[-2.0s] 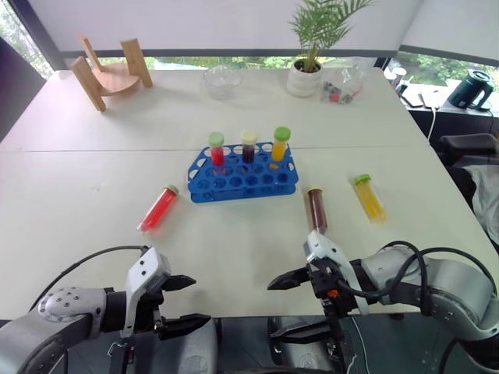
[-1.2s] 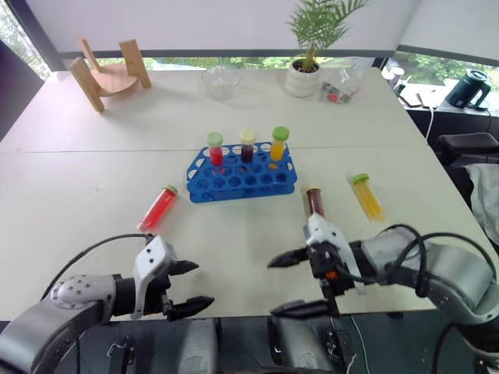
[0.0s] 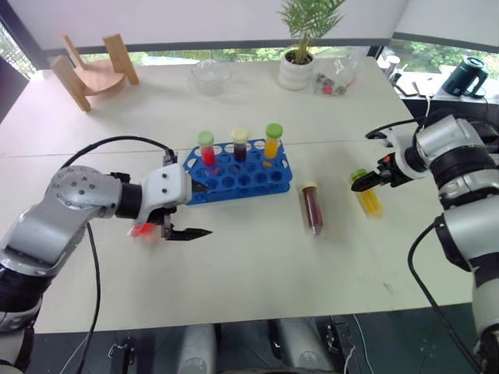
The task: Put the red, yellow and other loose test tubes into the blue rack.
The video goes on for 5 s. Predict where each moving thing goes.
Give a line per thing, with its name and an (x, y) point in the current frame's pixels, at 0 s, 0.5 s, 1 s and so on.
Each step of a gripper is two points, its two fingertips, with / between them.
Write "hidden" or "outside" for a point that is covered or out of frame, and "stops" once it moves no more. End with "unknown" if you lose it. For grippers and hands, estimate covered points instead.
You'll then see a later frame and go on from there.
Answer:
yellow test tube with green cap: (367, 193) (317, 132) (281, 150) (278, 152) (273, 152) (279, 154) (273, 161) (275, 169) (271, 168) stops
brown test tube with cream cap: (313, 208) (310, 207) (312, 207) (311, 207) (311, 207) (311, 207) (309, 207) (311, 207) (307, 207) (307, 207) (265, 166)
left gripper: (210, 189)/(213, 231) (184, 181)/(195, 218) (176, 178)/(189, 210) (179, 180)/(190, 211) (178, 182)/(190, 213) (180, 181)/(194, 212) (181, 181)/(195, 212) (182, 181)/(196, 210) (189, 179)/(199, 218) (202, 186)/(216, 225) (176, 178)/(191, 212)
right gripper: (351, 189)/(358, 182) (304, 124)/(315, 115) (271, 139)/(290, 135) (268, 143)/(287, 138) (264, 143)/(281, 139) (269, 145)/(288, 141) (263, 155)/(281, 149) (249, 176)/(284, 151) (309, 186)/(316, 180) (298, 208)/(305, 199) (252, 163)/(268, 151)

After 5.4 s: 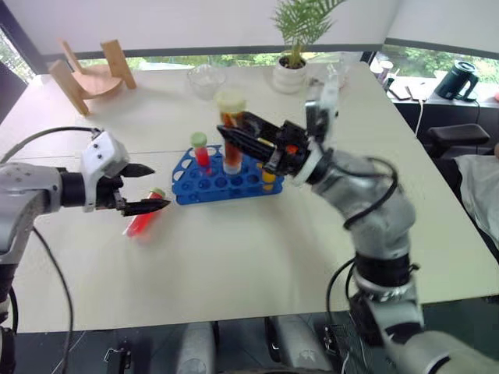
yellow test tube with green cap: (271, 168) (270, 168) (270, 168) (270, 168) (274, 168) (274, 168) (273, 168) (280, 169) stops
brown test tube with cream cap: (232, 132) (232, 152) (233, 163) (235, 171) (241, 172) (241, 171) (240, 171) (246, 171) stops
red test tube with green cap: (145, 213) (143, 213) (143, 213) (143, 213) (149, 210) (149, 211) (147, 193) (190, 161) (211, 160) (214, 166) (213, 174)
left gripper: (155, 171)/(171, 202) (154, 175)/(169, 204) (158, 175)/(173, 204) (157, 171)/(173, 200) (145, 179)/(152, 189) (155, 195)/(160, 203) (156, 181)/(162, 187) (185, 144)/(199, 151) (202, 145)/(219, 150) (207, 151)/(225, 161) (166, 213)/(182, 238)
right gripper: (216, 127)/(238, 112) (220, 146)/(240, 140) (222, 160)/(239, 154) (211, 167)/(238, 148) (226, 214)/(240, 168) (231, 244)/(235, 193) (241, 254)/(244, 207) (249, 229)/(255, 190) (254, 221)/(258, 184) (253, 217)/(260, 181) (283, 254)/(289, 223)

